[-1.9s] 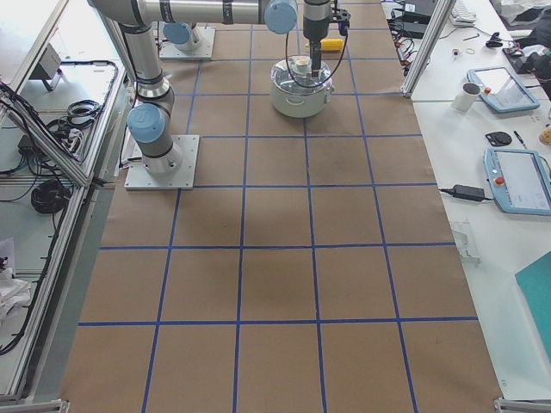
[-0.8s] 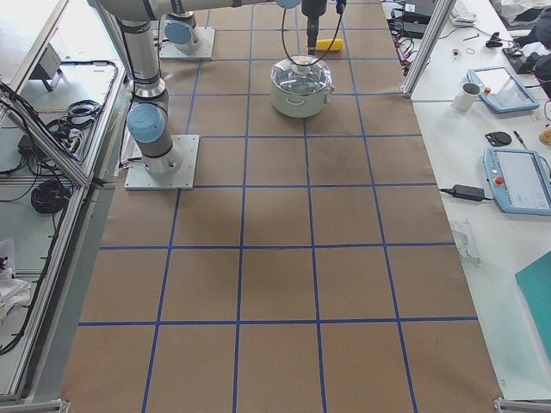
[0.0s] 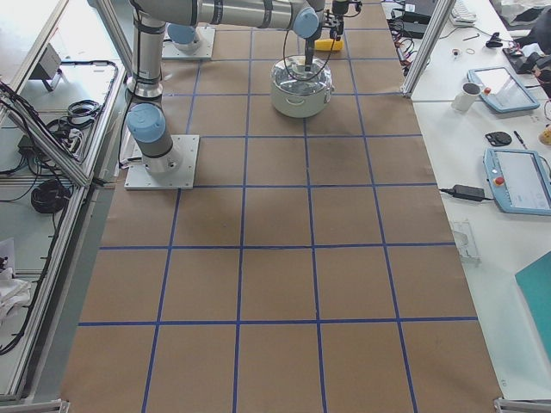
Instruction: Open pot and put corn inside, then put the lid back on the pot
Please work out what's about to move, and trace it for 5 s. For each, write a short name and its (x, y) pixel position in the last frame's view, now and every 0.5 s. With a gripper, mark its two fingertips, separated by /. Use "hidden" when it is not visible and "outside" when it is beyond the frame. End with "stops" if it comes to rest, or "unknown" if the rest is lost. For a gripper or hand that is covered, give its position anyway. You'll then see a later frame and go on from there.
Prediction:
glass pot lid: (300, 74) (300, 74) (300, 74) (302, 71) (303, 70) (300, 79) (297, 87) (295, 89) (294, 90) (294, 90) (297, 85)
yellow corn cob: (328, 45) (326, 45) (326, 45) (324, 41) (318, 39) (311, 49) (305, 58) (305, 63) (305, 72) (303, 83) (302, 86)
robot's left gripper: (336, 31)/(338, 41) (333, 44)/(335, 54) (333, 47)/(334, 53) (329, 41)/(330, 45) (320, 29)/(321, 33) (318, 40)/(319, 44) (316, 61)/(318, 65) (315, 69)/(316, 74) (313, 74)/(315, 78) (311, 77)/(313, 83) (312, 64)/(316, 74)
robot's right gripper: (308, 59)/(307, 72) (306, 61)/(306, 73) (305, 64)/(304, 71) (309, 57)/(309, 64) (311, 60)/(312, 68) (304, 72)/(306, 82) (302, 74)/(305, 83) stops

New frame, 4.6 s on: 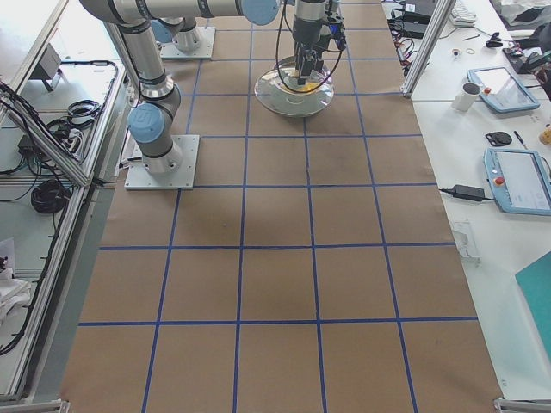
glass pot lid: (294, 90) (298, 84) (302, 77) (305, 71) stops
robot's left gripper: (311, 76)/(313, 83) (312, 60)/(316, 70) (316, 29)/(320, 37) outside outside outside outside stops
robot's right gripper: (299, 76)/(302, 85) (299, 76)/(301, 84) (300, 76)/(302, 84) (309, 58)/(310, 65) (307, 59)/(307, 66) (304, 63)/(304, 71) stops

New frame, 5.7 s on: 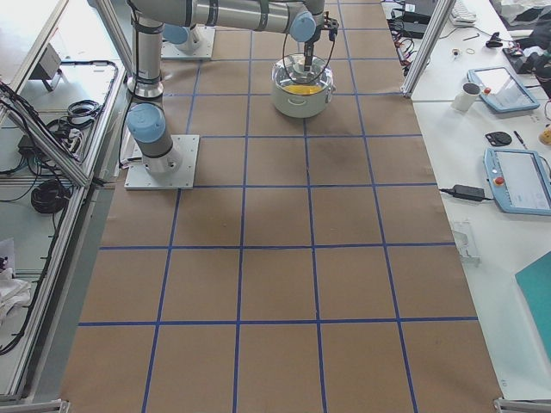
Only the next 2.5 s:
robot's right gripper: (307, 64)/(307, 72) (307, 65)/(306, 72) (307, 67)/(307, 75) (306, 56)/(306, 70) (298, 40)/(298, 56) (296, 43)/(297, 59)

